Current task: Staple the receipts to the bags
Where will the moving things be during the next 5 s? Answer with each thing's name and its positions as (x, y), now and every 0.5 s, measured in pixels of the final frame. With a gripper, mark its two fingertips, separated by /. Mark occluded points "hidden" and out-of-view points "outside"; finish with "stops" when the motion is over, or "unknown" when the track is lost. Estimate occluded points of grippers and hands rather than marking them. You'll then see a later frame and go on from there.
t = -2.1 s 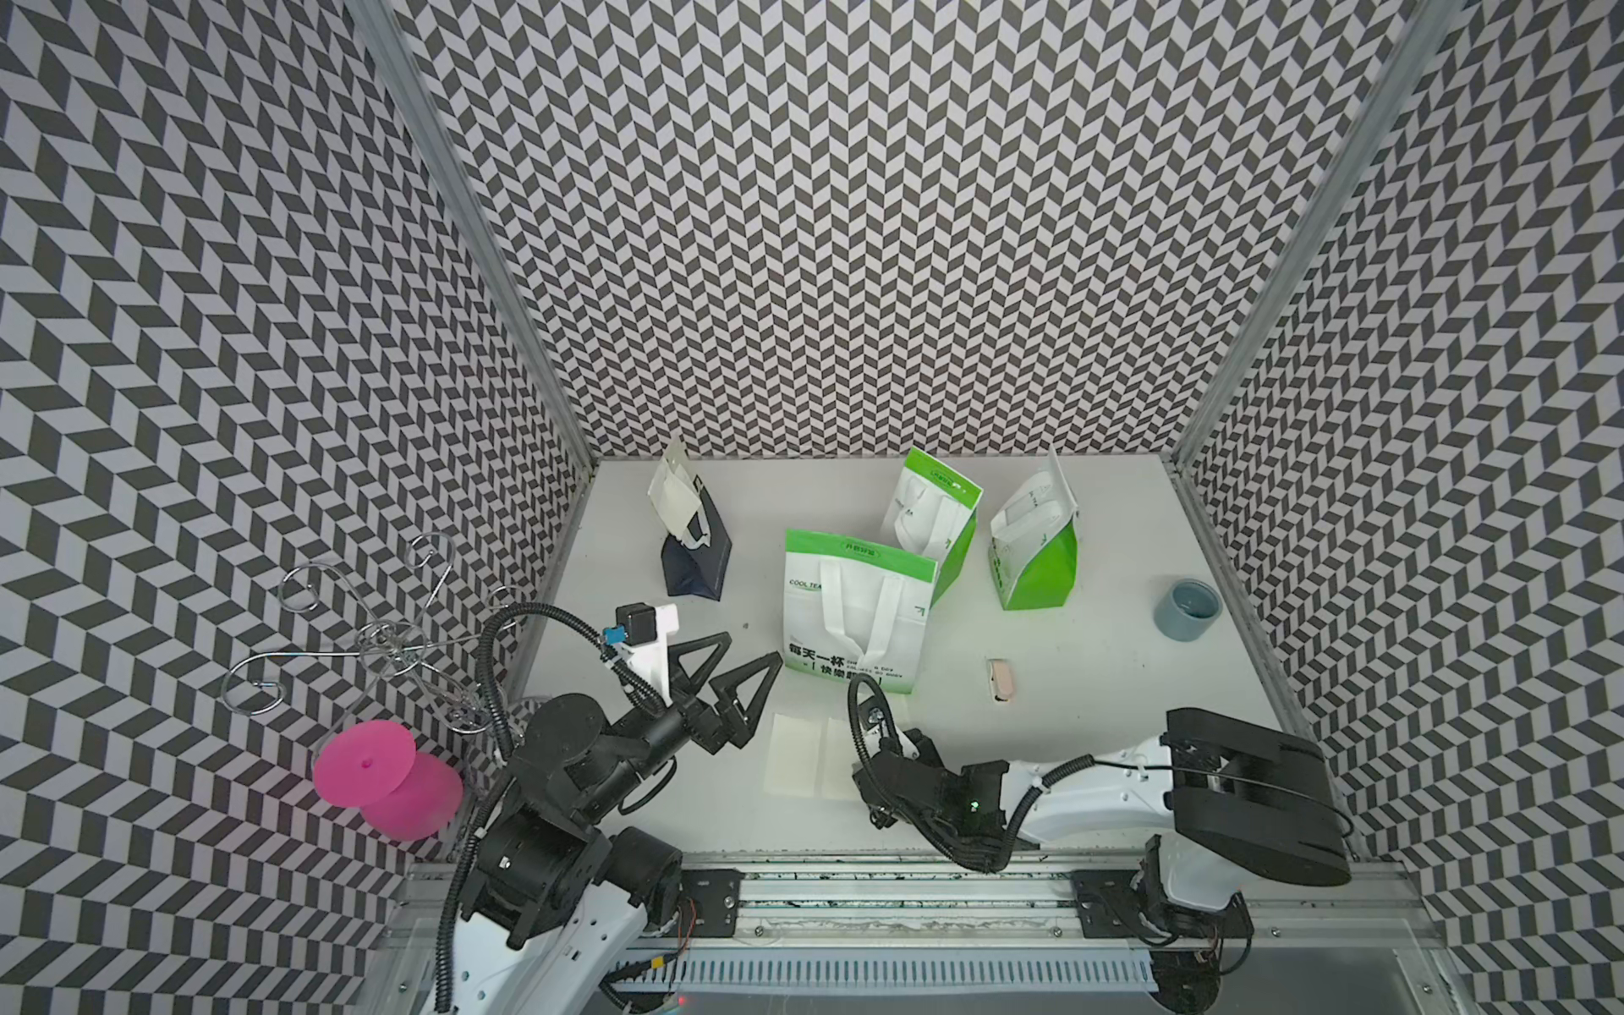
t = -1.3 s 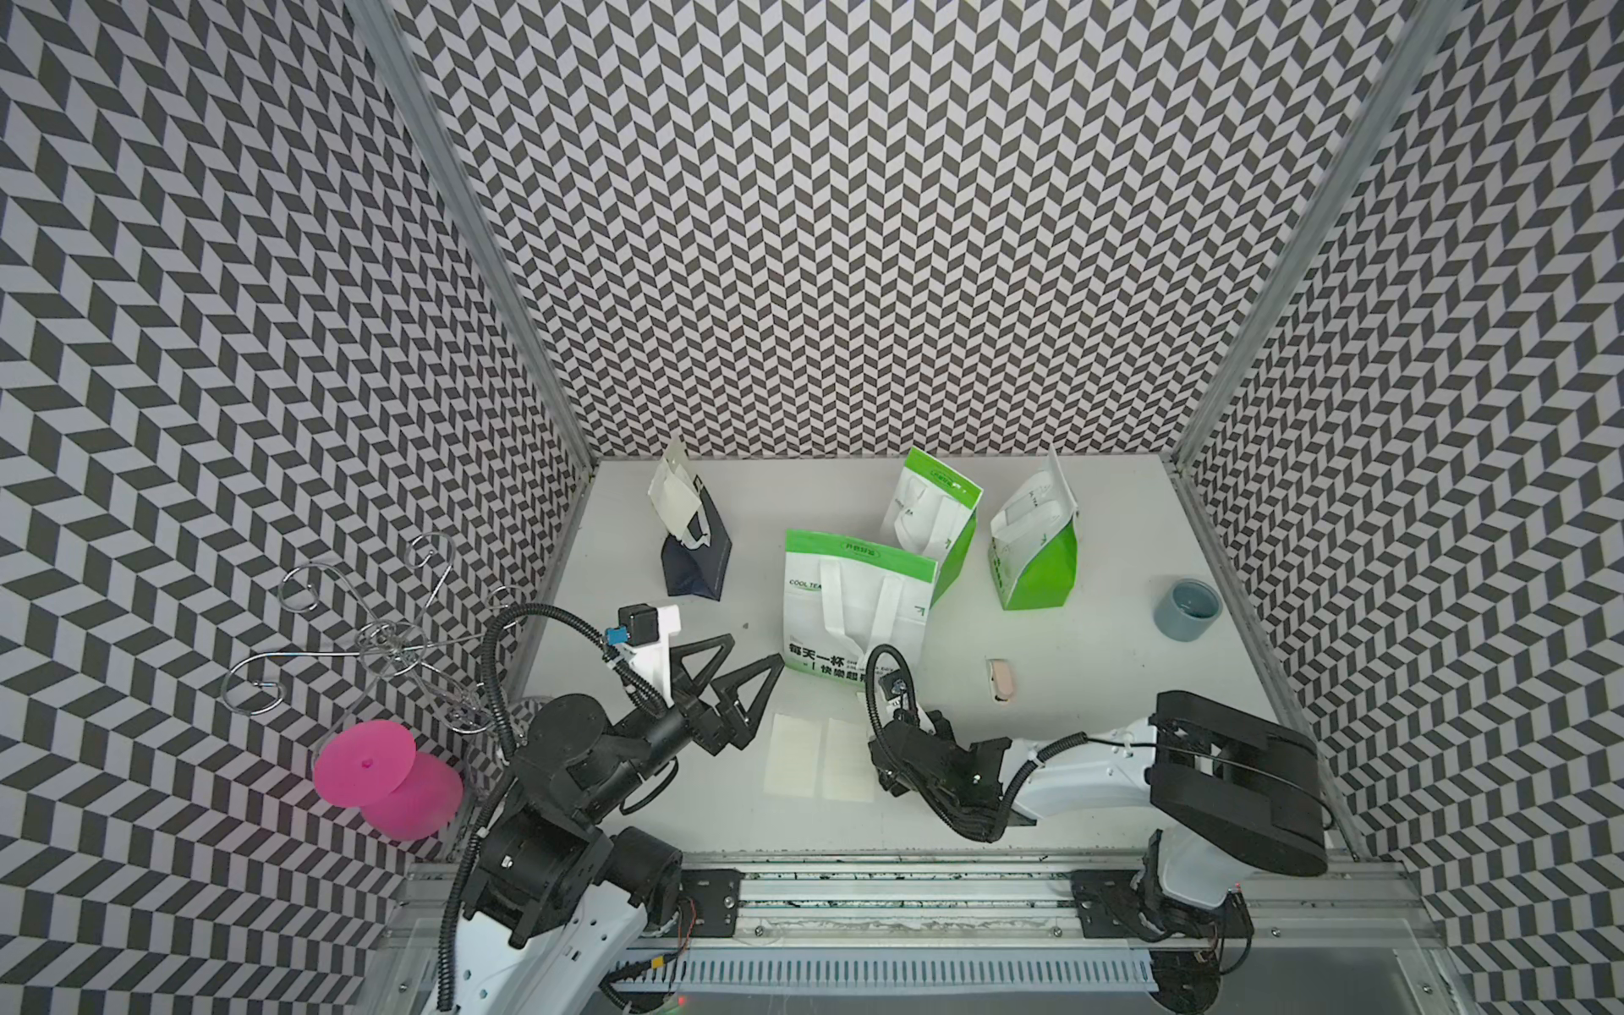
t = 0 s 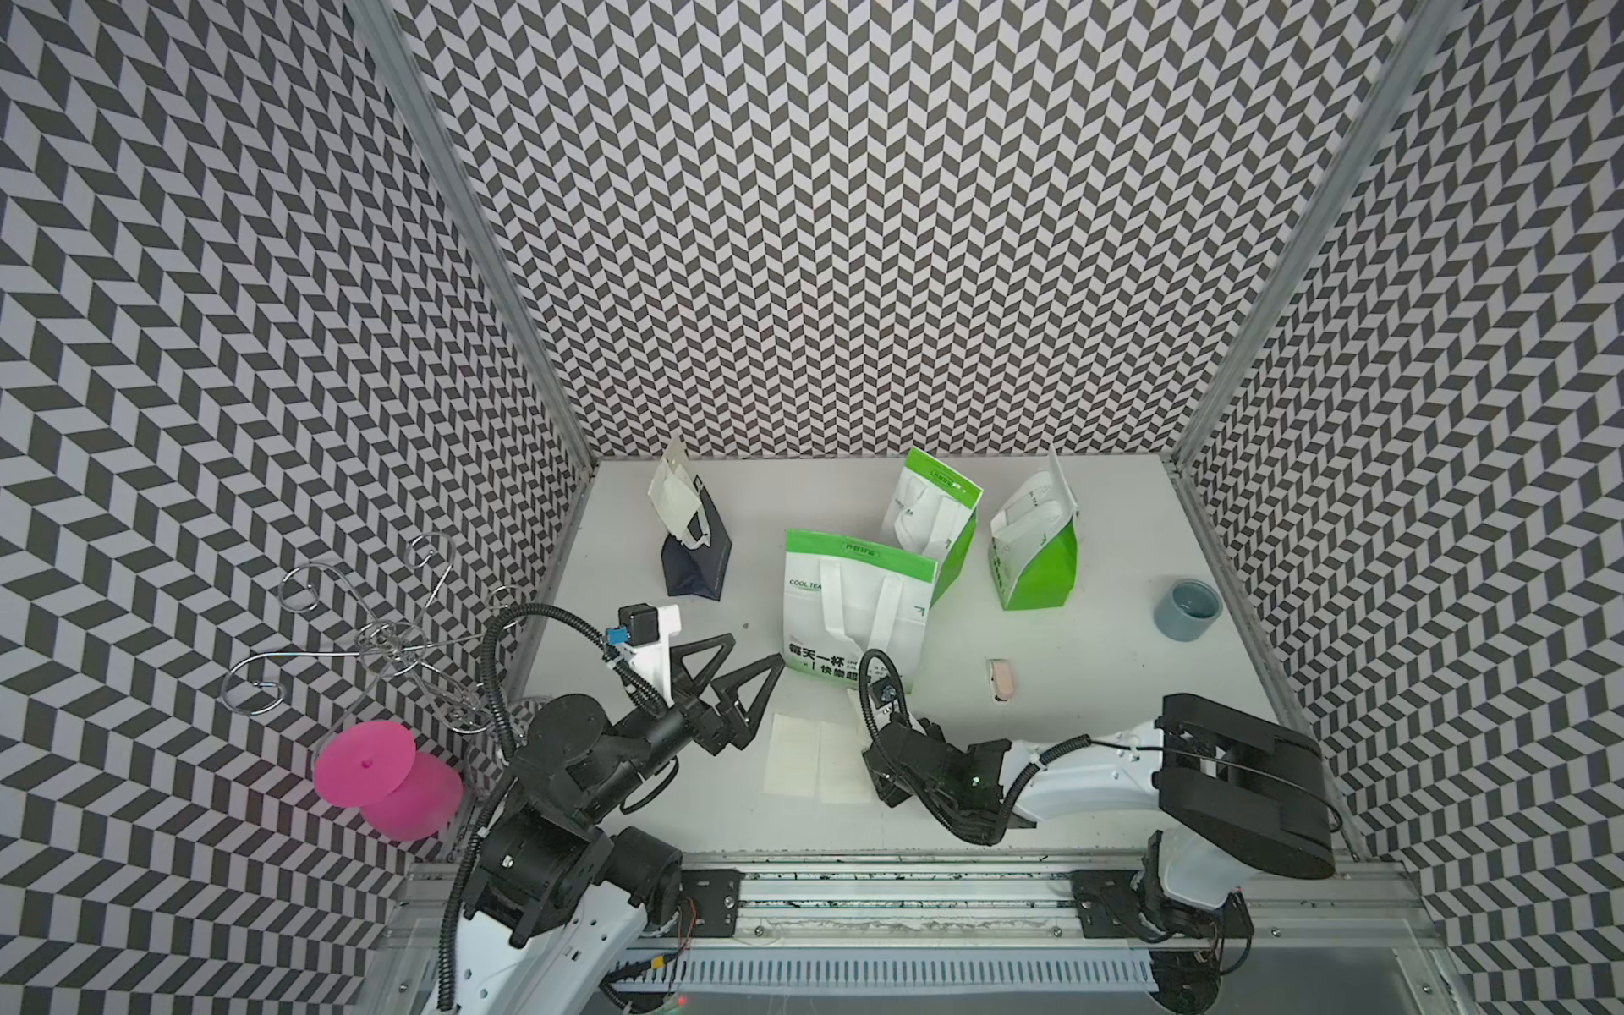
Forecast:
cream paper receipt: hidden hidden (884, 709) (868, 712) (854, 712) (858, 722) (871, 741) (890, 706) (915, 678) (910, 686) (869, 628)
robot's left gripper: (736, 637)/(782, 656) (739, 639)/(784, 658) (791, 682)/(817, 697) (838, 699)/(857, 711) (840, 692)/(842, 694) (853, 704)/(853, 704) (869, 717)/(869, 718) (857, 682)/(868, 710) (780, 519)/(824, 529) (784, 477)/(820, 479) (821, 505)/(846, 513)
robot's right gripper: (863, 758)/(897, 738) (898, 754)/(900, 752) (884, 735)/(886, 733) (849, 735)/(851, 733) (842, 752)/(852, 740) (889, 750)/(911, 697) (887, 776)/(885, 735) (877, 722)/(878, 719) (917, 676)/(919, 673) (914, 696)/(915, 694) (866, 613)/(867, 611)

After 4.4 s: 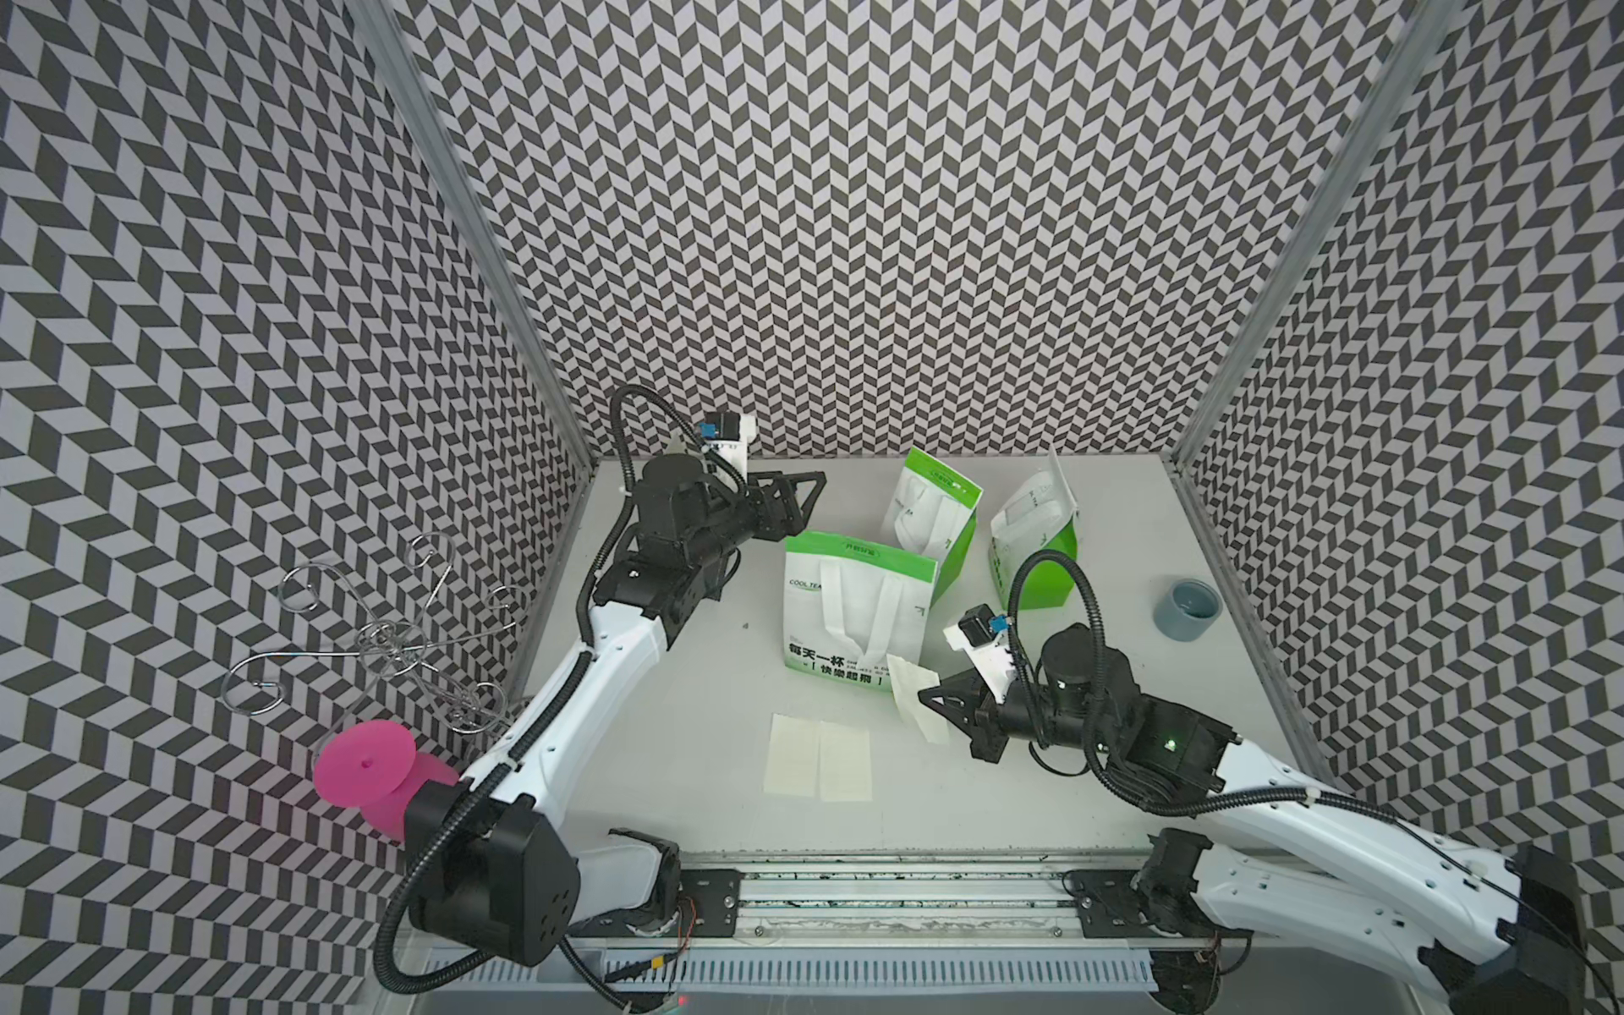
cream paper receipt: (919, 698) (877, 640) (869, 611) (883, 605) (890, 603) (894, 601) stops
large green and white bag with printed text: (855, 612) (855, 613) (866, 620) (876, 624) stops
robot's left gripper: (785, 476)/(823, 478) (816, 501)/(843, 507) (848, 524)/(867, 538) (858, 524)/(875, 547) (891, 516)/(905, 541) (894, 527)/(907, 553) stops
robot's right gripper: (919, 696)/(920, 694) (872, 623)/(873, 621) (869, 598)/(870, 596) (892, 598)/(894, 597) (901, 589)/(903, 588) (905, 587)/(907, 586) (908, 594)/(910, 593) (909, 583)/(911, 582) stops

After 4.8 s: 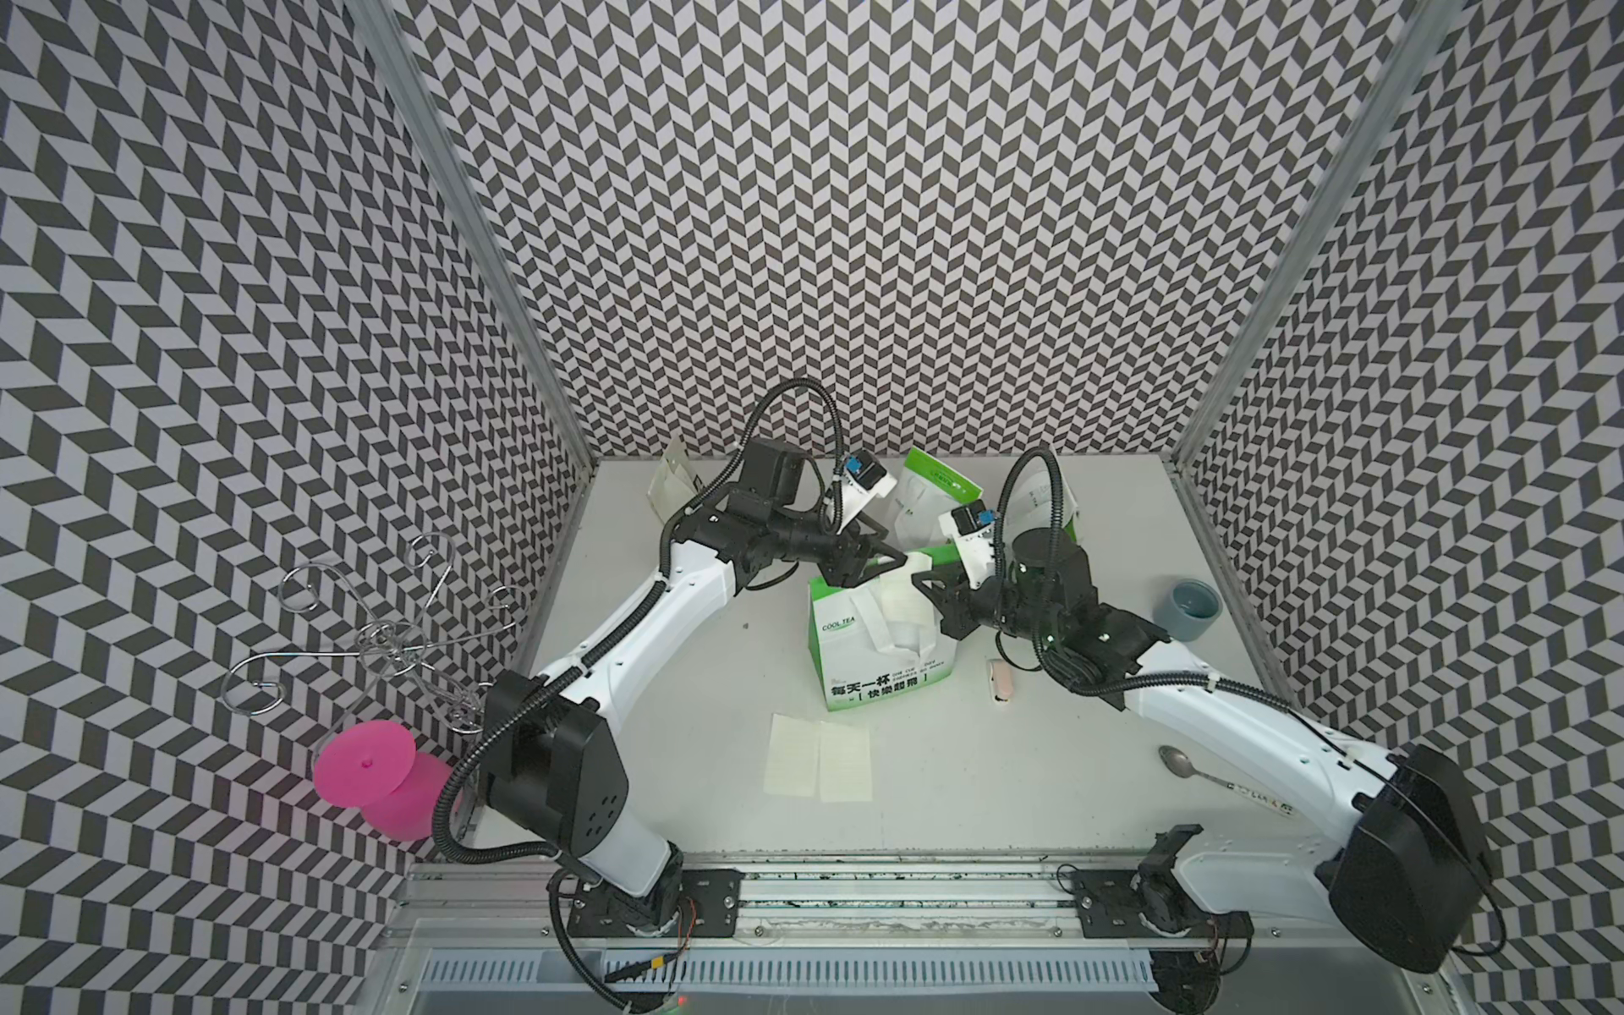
robot's right gripper: (913, 577)/(915, 576) (910, 574)/(912, 572) (910, 570)/(912, 569) (911, 570)/(913, 569) (907, 574)/(909, 573) (902, 569)/(936, 554) (954, 596)/(999, 590) (988, 659)/(1032, 660) (983, 657)/(1020, 658) (991, 676)/(1011, 676) (995, 630)/(1012, 630)

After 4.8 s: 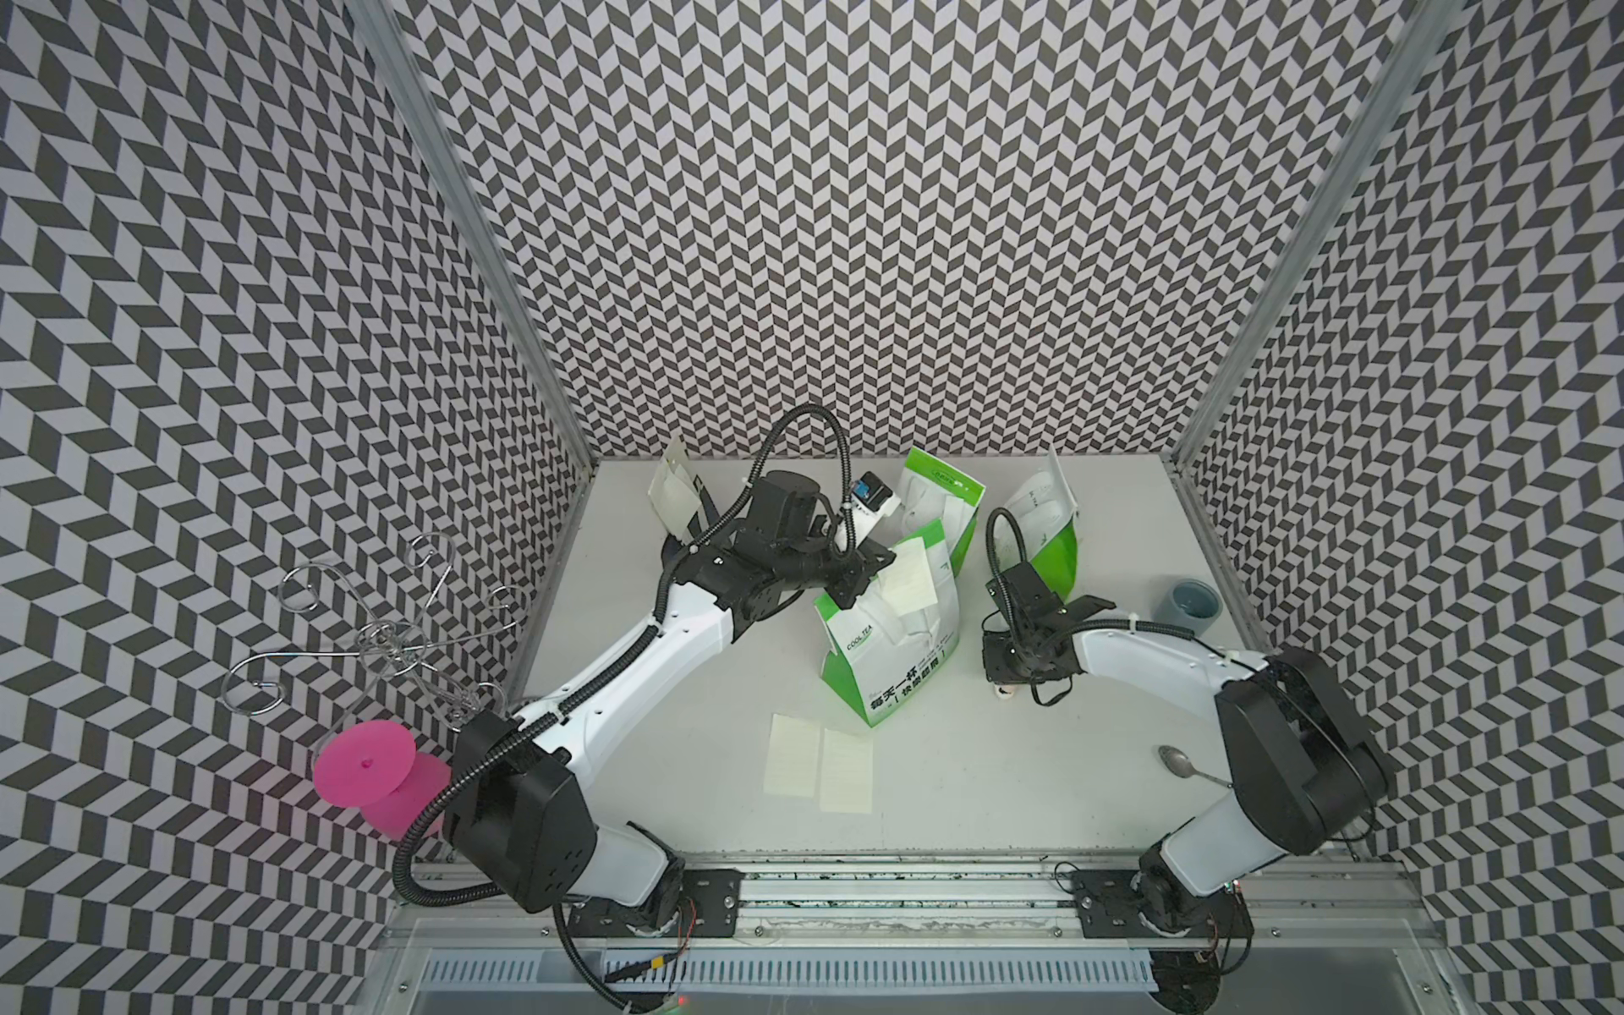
cream paper receipt: (906, 579) (908, 579) (909, 580) (911, 581) (913, 583) (913, 588) (912, 594) (911, 600) (912, 609) (921, 615) (929, 597)
large green and white bag with printed text: (891, 627) (892, 628) (894, 628) (896, 629) (896, 631) (894, 638) (892, 646) (891, 654) (892, 661) (897, 655) (902, 618)
small pink stapler: (1000, 675) (974, 621) (947, 567) (921, 513) (915, 519) (913, 526) (913, 534) (913, 543) (914, 553) (929, 560) (941, 559)
robot's right gripper: (992, 667)/(1008, 667) (992, 556)/(1008, 555) (913, 512)/(927, 507) (903, 506)/(917, 504) (898, 513)/(913, 511) (894, 518)/(909, 516) (896, 522)/(913, 520) (894, 542)/(911, 538) (895, 552)/(911, 548) (900, 576)/(936, 565) (918, 597)/(952, 584)

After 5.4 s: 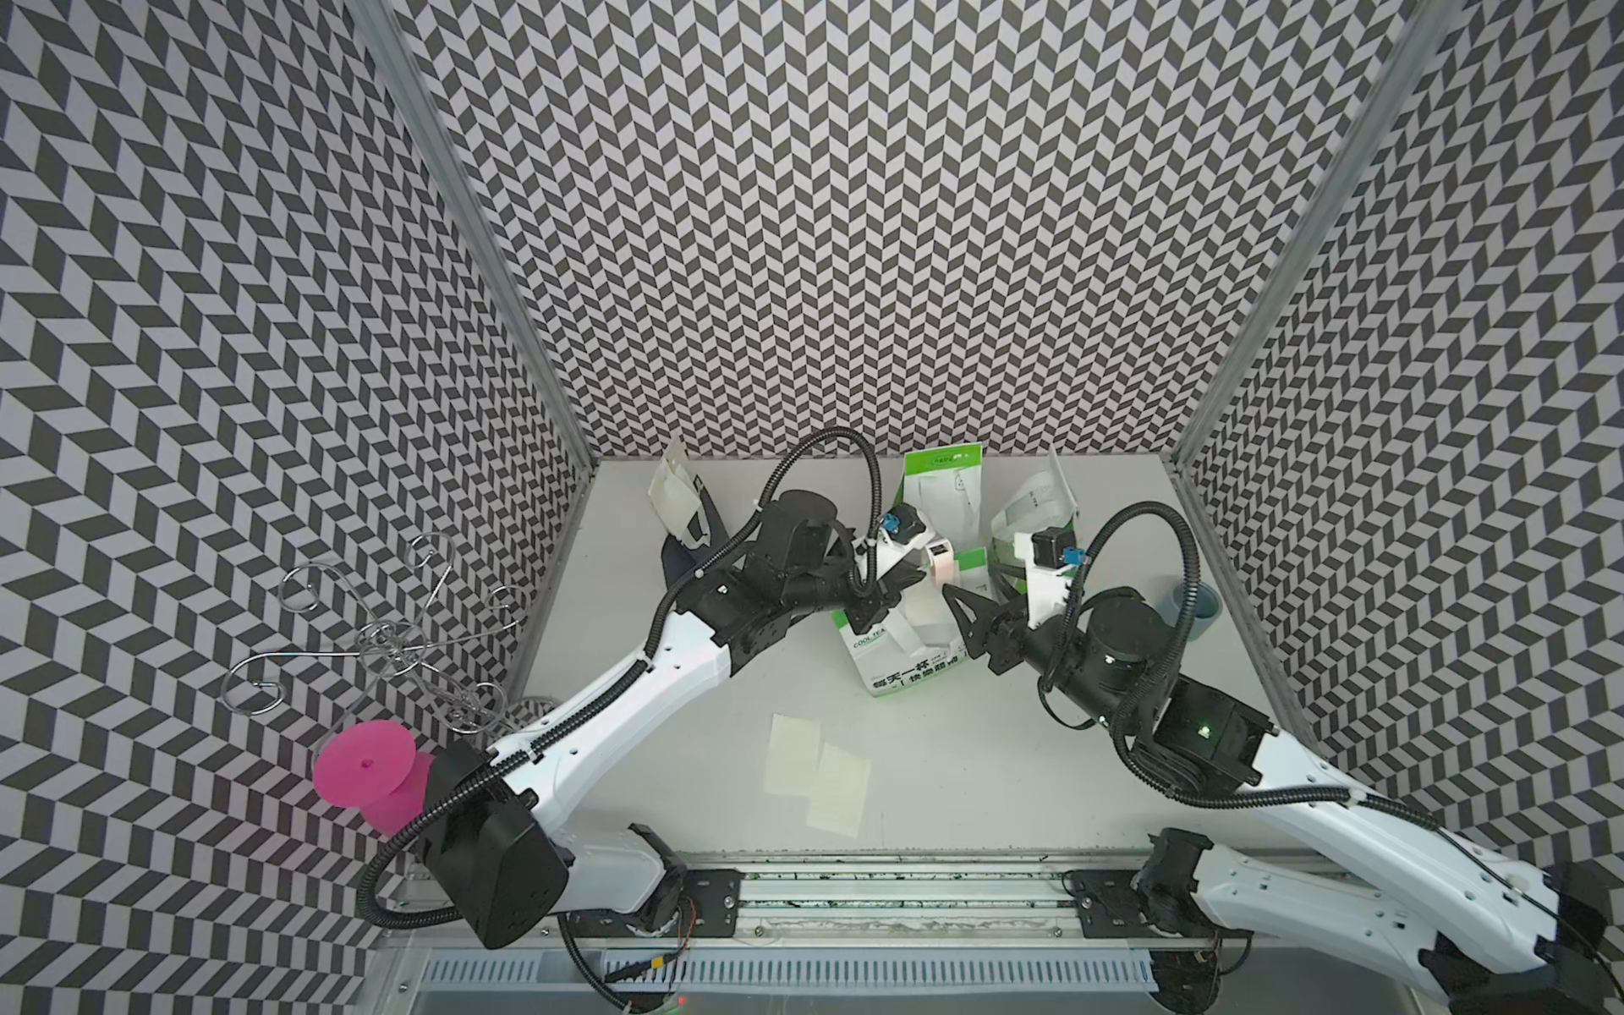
cream paper receipt: (929, 601) (934, 614) (934, 623) (936, 631) (942, 662) (937, 677) (929, 685) (921, 690) (923, 683) (935, 657) (942, 632)
large green and white bag with printed text: (906, 624) (913, 632) (916, 638) (918, 645) (924, 678) (921, 690) (915, 694) (912, 698) (916, 694) (927, 678) (933, 661)
small pink stapler: (941, 563) (944, 579) (940, 587) (943, 596) (952, 618) (949, 633) (941, 643) (933, 646) (931, 637) (933, 613) (937, 589)
robot's left gripper: (922, 573)/(923, 574) (926, 584)/(927, 585) (928, 591)/(928, 592) (931, 597)/(931, 599) (942, 626)/(942, 627) (938, 646)/(939, 647) (928, 645)/(928, 646) (924, 649)/(924, 651) (925, 650)/(925, 652) (927, 648)/(927, 649) (927, 581)/(928, 582)
robot's right gripper: (944, 588)/(986, 568) (950, 543)/(980, 528) (939, 560)/(961, 549) (961, 563)/(1007, 529) (954, 639)/(988, 582) (948, 673)/(971, 605) (935, 679)/(953, 608) (925, 688)/(935, 616) (924, 662)/(927, 638) (919, 664)/(936, 602) (948, 594)/(982, 537)

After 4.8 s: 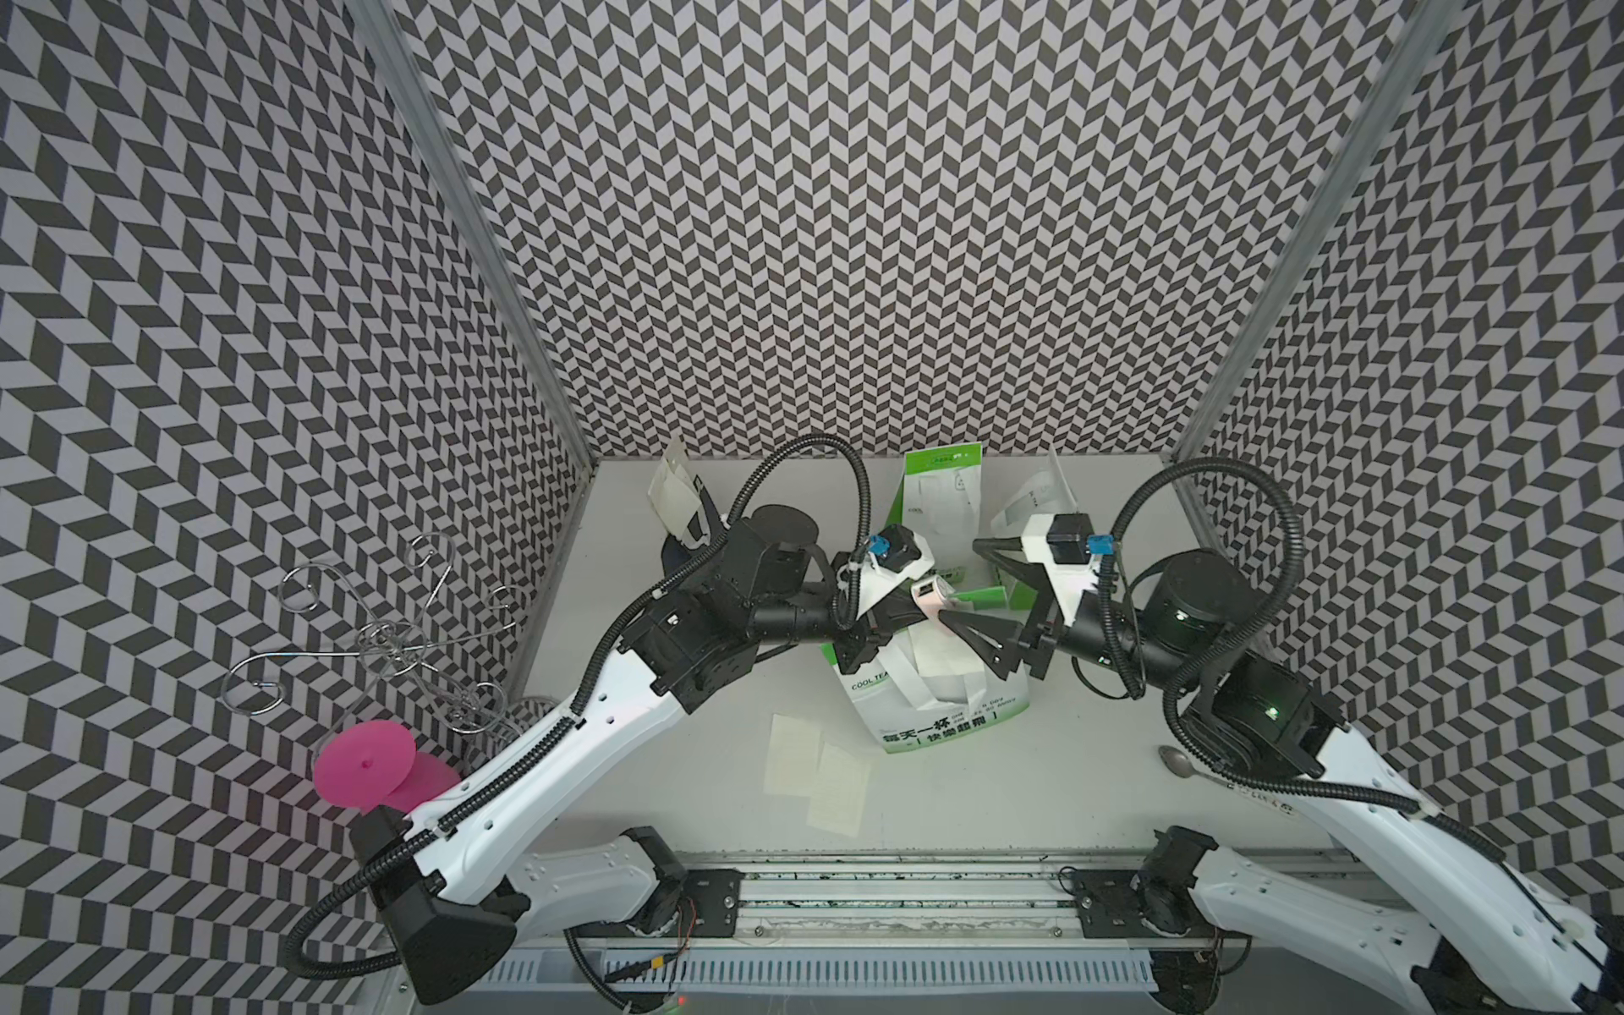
cream paper receipt: (941, 642) (944, 617) (944, 622) (953, 634) (948, 637) (941, 641) (936, 646) (931, 649) (932, 648) (917, 634) (889, 613)
large green and white bag with printed text: (934, 667) (931, 652) (936, 657) (944, 678) (935, 675) (927, 675) (924, 676) (922, 679) (923, 682) (907, 674) (879, 660)
small pink stapler: (934, 599) (941, 573) (944, 571) (943, 585) (937, 599) (934, 604) (932, 608) (928, 606) (928, 595) (963, 580) (1019, 566)
robot's left gripper: (929, 610)/(930, 611) (931, 582)/(932, 584) (936, 589)/(937, 590) (936, 602)/(937, 603) (929, 604)/(930, 605) (926, 612)/(926, 614) (926, 615)/(927, 616) (924, 619)/(924, 621) (921, 616)/(922, 617) (924, 605)/(925, 606) (884, 595)/(885, 596)
robot's right gripper: (939, 614)/(970, 549) (919, 600)/(957, 546) (920, 569)/(944, 544) (940, 532)/(948, 525) (934, 552)/(973, 521) (921, 624)/(952, 581) (915, 630)/(948, 590) (918, 619)/(941, 593) (919, 606)/(934, 591) (955, 560)/(973, 551) (1012, 563)/(1030, 558)

